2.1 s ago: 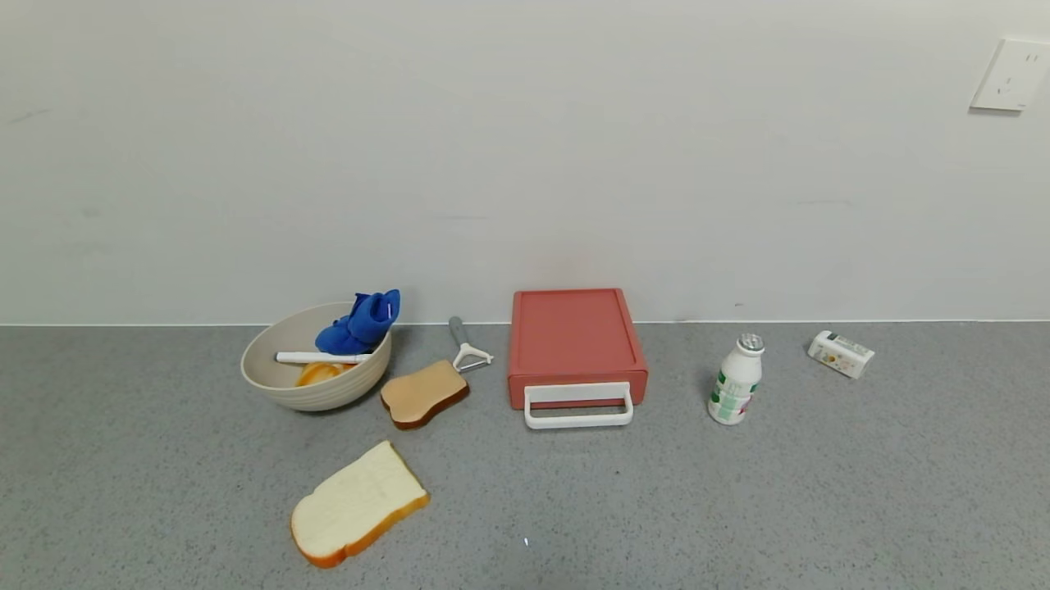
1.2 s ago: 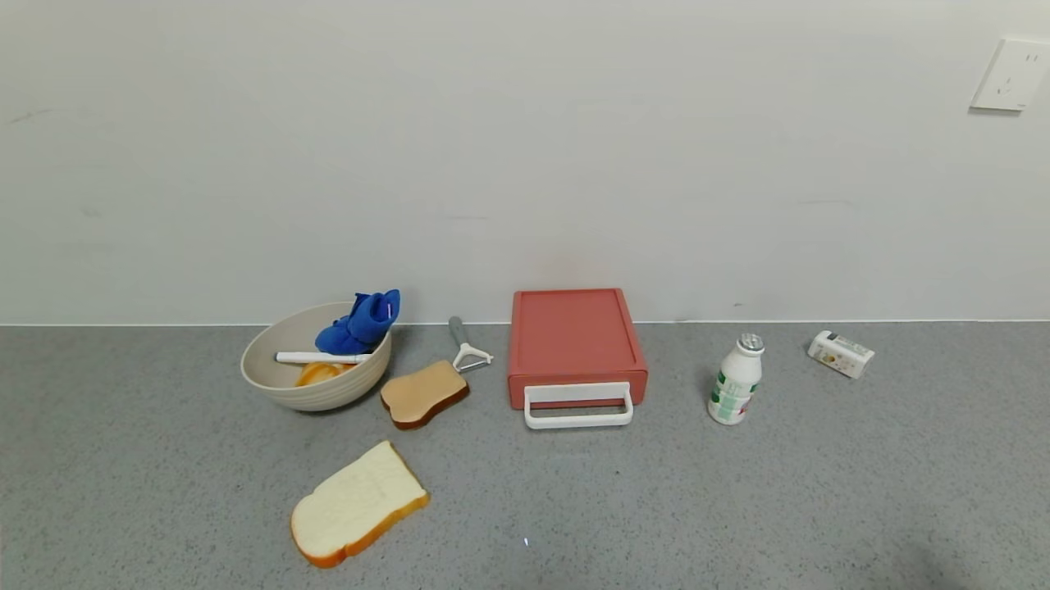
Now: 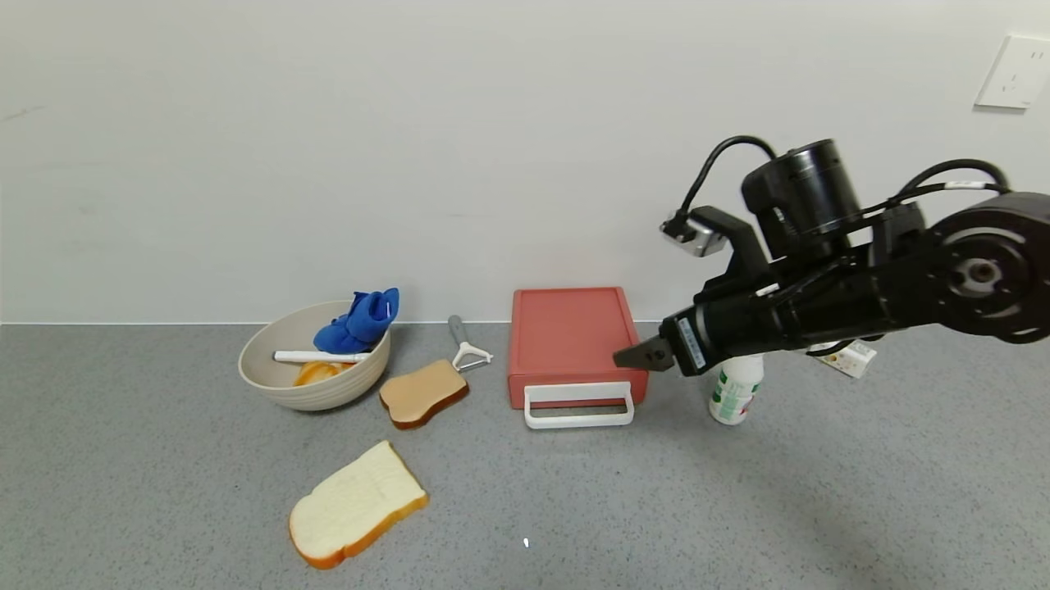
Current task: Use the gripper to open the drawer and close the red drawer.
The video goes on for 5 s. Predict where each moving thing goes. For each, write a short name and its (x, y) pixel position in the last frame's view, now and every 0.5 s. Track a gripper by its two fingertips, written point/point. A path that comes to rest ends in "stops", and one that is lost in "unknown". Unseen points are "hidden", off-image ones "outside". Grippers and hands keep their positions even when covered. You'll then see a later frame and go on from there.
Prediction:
red drawer with white handle: (576, 359) (576, 359) (576, 359) (576, 359) (576, 363) (577, 375) (580, 393) (584, 415) (588, 440) (591, 456) (591, 457)
robot's right gripper: (623, 357)/(683, 328) (565, 417)/(622, 384) (557, 431)/(614, 401) (555, 433)/(611, 405) (556, 442)/(613, 415) (550, 465)/(613, 439) (559, 498)/(626, 470) (569, 532)/(639, 498) (572, 558)/(647, 522) (570, 577)/(648, 538) (566, 540)/(650, 503)

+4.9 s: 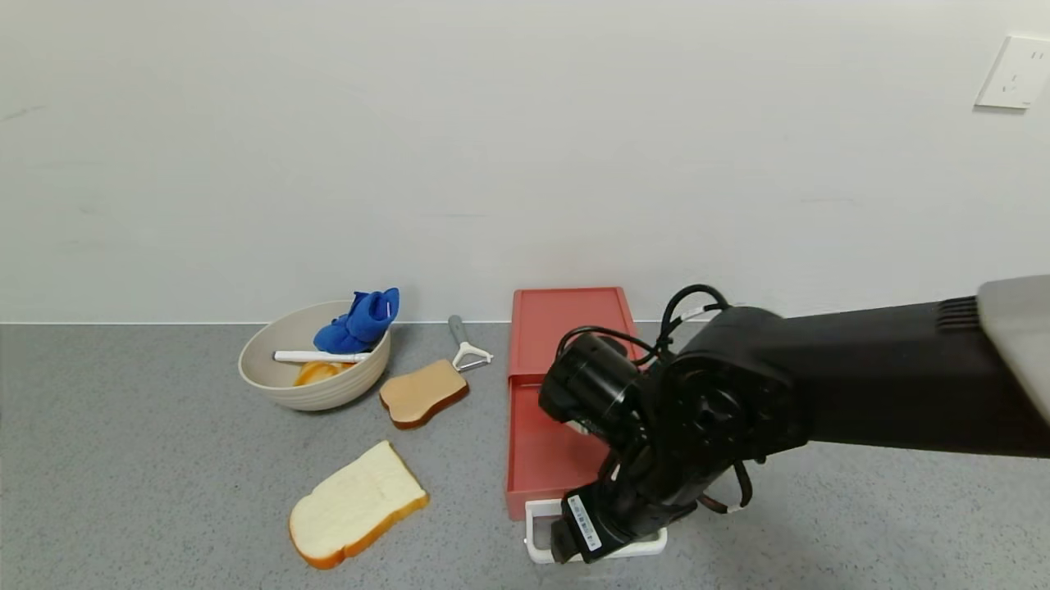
robot's right gripper: (566, 560)/(647, 522) (603, 415)/(688, 394) (681, 303)/(743, 301) (696, 303)/(753, 300) (696, 322)/(754, 318) (671, 419)/(756, 403) (587, 517)/(681, 495) (561, 537)/(652, 516) (548, 531)/(635, 513) (545, 564)/(628, 521) outside/(624, 540)

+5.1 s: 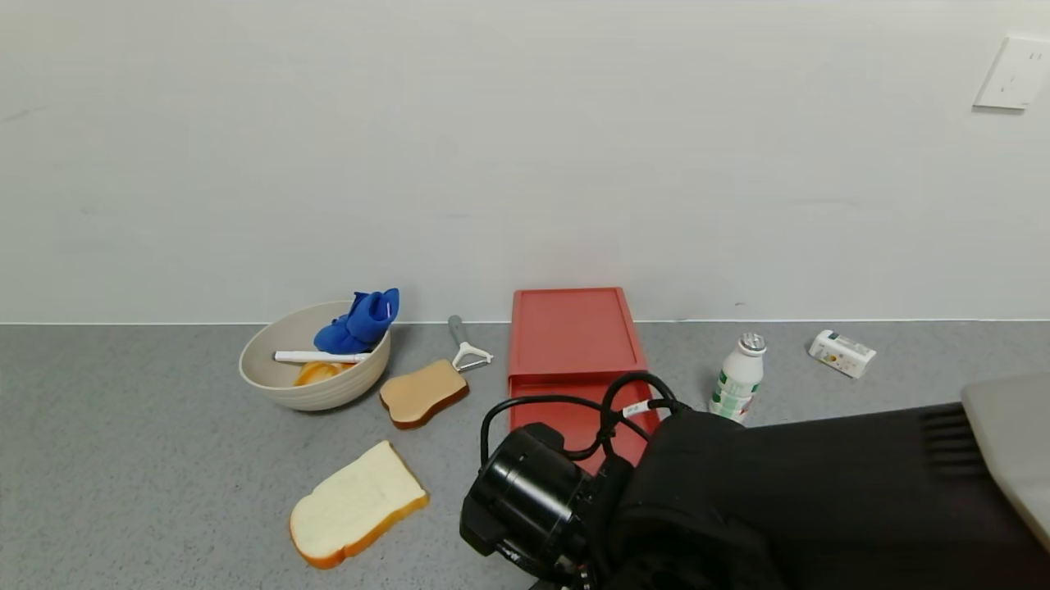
red drawer with white handle: (591, 457) (591, 457) (591, 457) (591, 457) (591, 457) (589, 450) (587, 437) (584, 424) (582, 400) (579, 378) (578, 369)
robot's right gripper: outside/(622, 544) outside/(619, 566) (528, 576)/(625, 567) (550, 546)/(643, 534) (552, 538)/(641, 528) (548, 522)/(633, 515) (543, 503)/(626, 496) (544, 479)/(622, 471) (540, 450)/(615, 444) (539, 424)/(610, 418) (540, 403)/(606, 397)

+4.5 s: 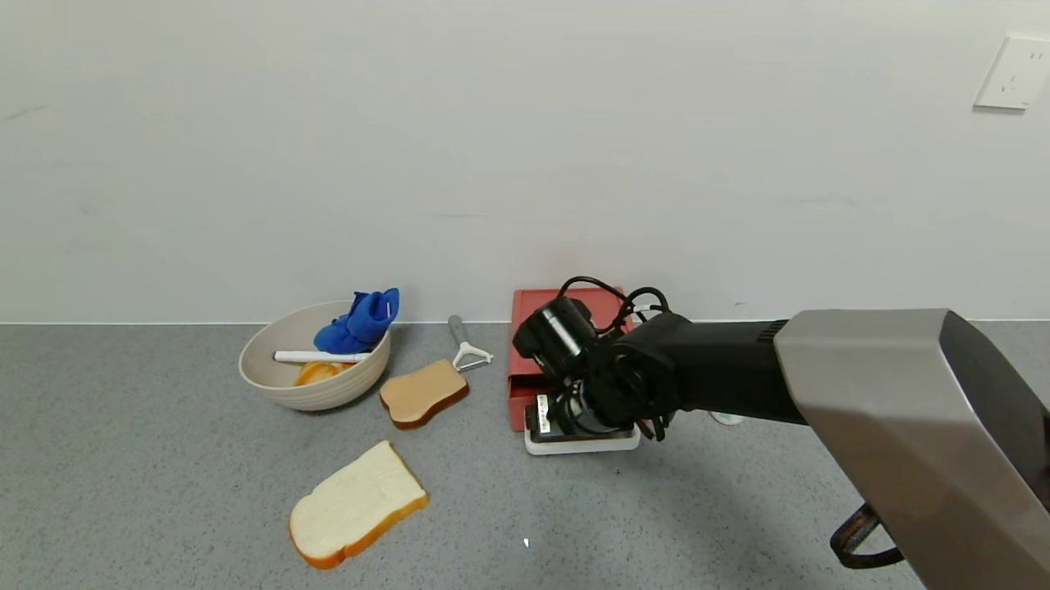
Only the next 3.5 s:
robot's right gripper: (539, 424)/(609, 417) (540, 402)/(606, 395) (541, 399)/(607, 393) (537, 372)/(609, 366) (581, 309)/(667, 304) (749, 300)/(824, 273) (1040, 322)/outside outside

